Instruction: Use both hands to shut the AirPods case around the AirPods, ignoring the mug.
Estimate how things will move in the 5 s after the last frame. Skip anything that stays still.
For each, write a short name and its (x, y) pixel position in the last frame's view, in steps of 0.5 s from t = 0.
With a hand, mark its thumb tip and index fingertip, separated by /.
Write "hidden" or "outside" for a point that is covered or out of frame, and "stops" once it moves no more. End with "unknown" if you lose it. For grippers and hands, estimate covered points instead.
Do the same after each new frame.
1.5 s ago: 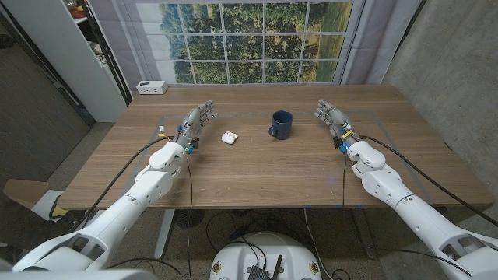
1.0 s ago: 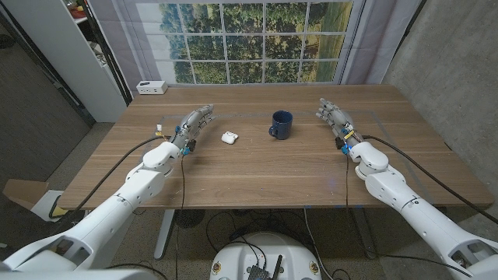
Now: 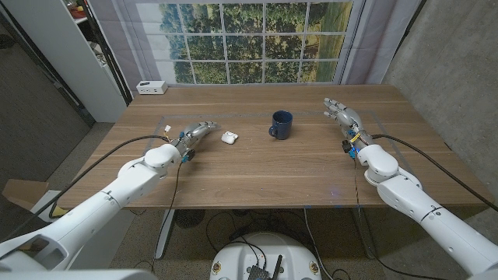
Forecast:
left robot hand: (219, 128)/(216, 124) (220, 128)/(216, 124) (220, 129)/(216, 125) (220, 129)/(215, 125) (216, 128)/(212, 121) (213, 126)/(210, 118) (212, 125)/(210, 117) (209, 124)/(207, 117) (208, 126)/(206, 121) (212, 129)/(204, 124) (217, 131)/(206, 125)
right robot hand: (324, 113)/(324, 100) (318, 112)/(319, 100) (311, 112)/(313, 101) (302, 114)/(304, 103) (286, 124)/(287, 111) (273, 134)/(272, 120) (263, 141)/(259, 128) (254, 146)/(247, 131) (249, 149)/(242, 134) (245, 144)/(239, 130) (242, 139)/(236, 126)

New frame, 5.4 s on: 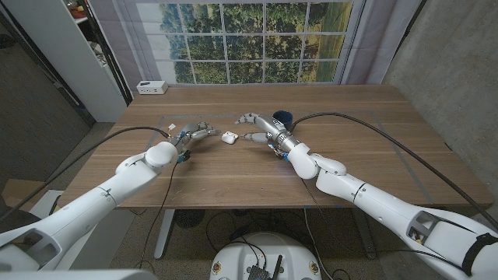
white AirPods case: (230, 138) (230, 138) (230, 138) (230, 138) (231, 138) (230, 136) (227, 136) (221, 131) (218, 128) (225, 124) (232, 118)
left robot hand: (222, 132)/(210, 127) (225, 135)/(215, 128) (229, 137)/(219, 130) (232, 139)/(222, 132) (235, 141)/(224, 133) (235, 142)/(224, 132) (233, 142)/(221, 131) (228, 137)/(218, 128) (226, 134)/(216, 128) (232, 132)/(223, 125) (239, 127)/(229, 118)
right robot hand: (239, 136)/(235, 123) (238, 137)/(233, 123) (237, 138)/(231, 122) (235, 139)/(230, 124) (237, 139)/(231, 123) (237, 139)/(232, 122) (237, 138)/(233, 121) (239, 136)/(235, 120) (243, 131)/(239, 114) (242, 120)/(240, 105) (242, 115)/(239, 99)

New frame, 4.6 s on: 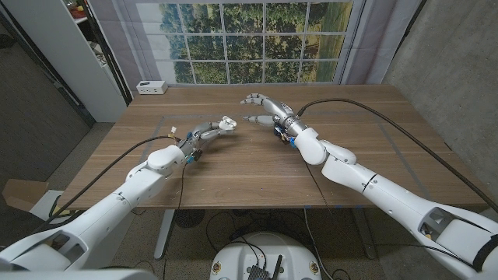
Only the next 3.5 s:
white AirPods case: (227, 124) (233, 117) (239, 110) (241, 105) (240, 105) (239, 104) stops
left robot hand: (234, 131)/(225, 124) (240, 125)/(230, 117) (245, 119)/(236, 109) (248, 116)/(238, 104) (246, 115)/(236, 103) (245, 114)/(235, 103) stops
right robot hand: (242, 118)/(240, 103) (242, 114)/(239, 98) (242, 109)/(237, 94) (242, 107)/(238, 93) (241, 108)/(241, 95) (239, 108)/(244, 97) (238, 108)/(240, 98) (237, 109)/(236, 99)

